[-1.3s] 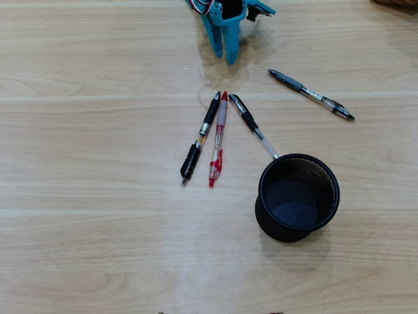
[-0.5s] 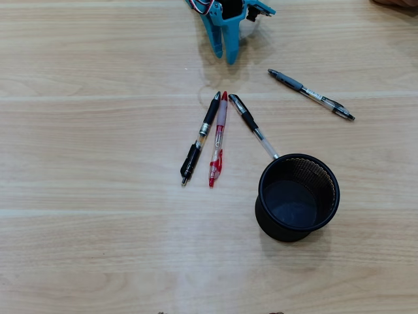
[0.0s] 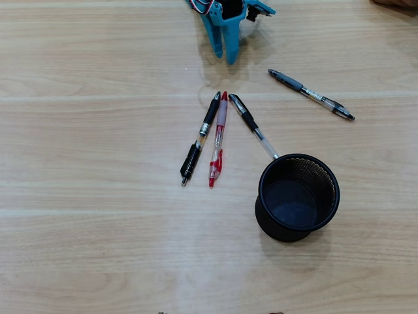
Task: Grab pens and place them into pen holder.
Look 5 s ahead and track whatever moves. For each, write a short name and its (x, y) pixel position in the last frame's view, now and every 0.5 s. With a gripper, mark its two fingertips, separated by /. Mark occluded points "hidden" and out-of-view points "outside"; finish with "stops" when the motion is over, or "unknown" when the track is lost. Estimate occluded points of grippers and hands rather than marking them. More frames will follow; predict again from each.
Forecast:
gripper: (220, 58)/(226, 62) (220, 58)/(226, 62) (213, 58)/(218, 63) (223, 57)/(230, 62) (217, 58)/(223, 62) (201, 57)/(205, 63) (216, 58)/(222, 62) (216, 58)/(222, 62) (216, 58)/(222, 63) (188, 57)/(190, 63) (182, 80)/(184, 82)

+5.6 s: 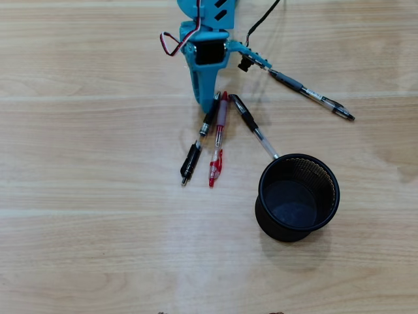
black click pen with silver band: (201, 138) (201, 138) (199, 138) (198, 138) (186, 128) (171, 117) (182, 100) (225, 108) (279, 139) (322, 168) (317, 181)
red pen: (218, 139) (218, 139) (218, 139) (218, 139) (219, 144) (221, 148) stops
clear capped pen with black grip: (257, 132) (257, 132) (257, 132) (257, 132) (263, 129) (268, 127) stops
gripper: (202, 106)/(204, 111) (188, 94)/(188, 105) (202, 104)/(206, 119) (206, 105)/(211, 120) (205, 108)/(209, 122) (201, 112)/(201, 116) (203, 104)/(202, 107) (271, 100)/(267, 102) (334, 144)/(329, 146) (349, 173)/(343, 175) (346, 182)/(340, 184)

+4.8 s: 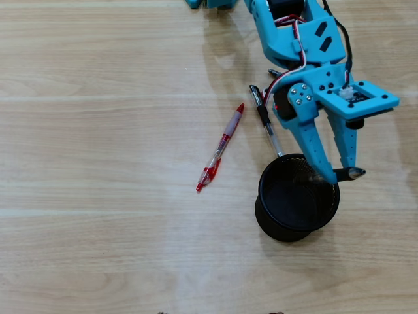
black click pen with silver band: (320, 178) (313, 184) (306, 188) (299, 179) (293, 180) (286, 185) (289, 184) (287, 187) (286, 189) (291, 185) (291, 186)
red pen: (221, 148) (221, 148) (221, 148) (221, 148) (221, 148) (221, 148) (221, 148) (229, 150) (224, 150) (219, 146) (323, 170)
gripper: (348, 181)/(343, 183) (349, 182)/(341, 185) (360, 185)/(347, 189) (272, 149)/(265, 153) (229, 108)/(218, 122) (236, 113)/(217, 121) (241, 126)/(222, 130) (240, 140)/(230, 142) (214, 142)/(210, 143) (212, 142)/(208, 144) (326, 171)/(321, 173)

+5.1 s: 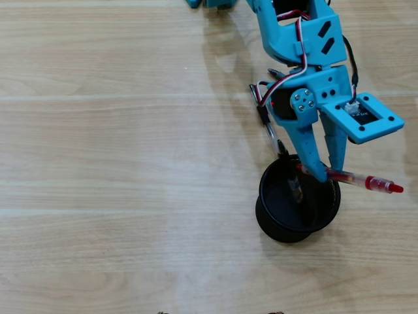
black click pen with silver band: (294, 184) (290, 187) (284, 193) (283, 194) (283, 194) (283, 194) stops
red pen: (349, 179) (344, 192) (310, 204) (304, 207) (304, 207) (303, 208) (302, 210) stops
clear capped pen with black grip: (268, 127) (268, 127) (268, 127) (268, 127) (268, 127) (278, 127) (294, 128) (310, 128) (329, 164) (343, 198) (343, 208)
gripper: (335, 181)/(331, 183) (333, 191)/(328, 193) (332, 193)/(320, 198) (269, 101)/(259, 109) (274, 88)/(266, 95) (278, 116)/(267, 125) (269, 114)/(266, 115) (298, 119)/(295, 121) (317, 134)/(313, 136) (332, 191)/(328, 192) (332, 205)/(328, 207)

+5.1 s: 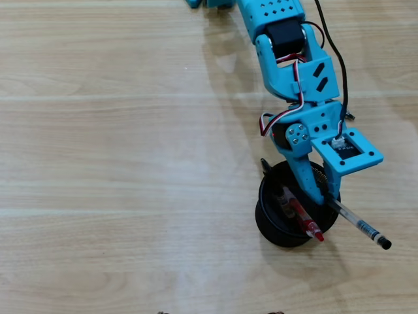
clear capped pen with black grip: (343, 210) (323, 212) (311, 213) stops
click pen with gray grip: (312, 94) (312, 94) (312, 94) (312, 94) (312, 94) (312, 94) (324, 97) (342, 109) (353, 156) (344, 195) (314, 209)
gripper: (333, 205)/(329, 207) (339, 203)/(332, 206) (330, 124)/(325, 128) (307, 51)/(302, 65) (318, 75)/(314, 88) (321, 87)/(318, 98) (313, 93)/(311, 96) (365, 109)/(363, 112) (359, 153)/(355, 156) (354, 204)/(349, 206) (351, 207)/(343, 211)

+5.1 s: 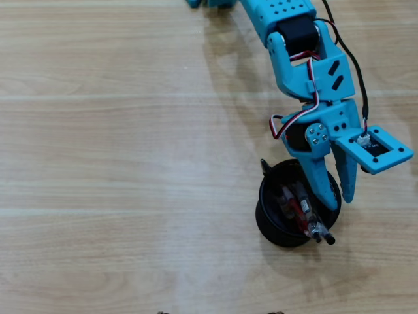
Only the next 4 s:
gripper: (350, 208)/(343, 212) (290, 85)/(287, 90) (268, 108)/(268, 111) (223, 66)/(222, 69) (226, 56)/(225, 59) (226, 55)/(229, 58) stops

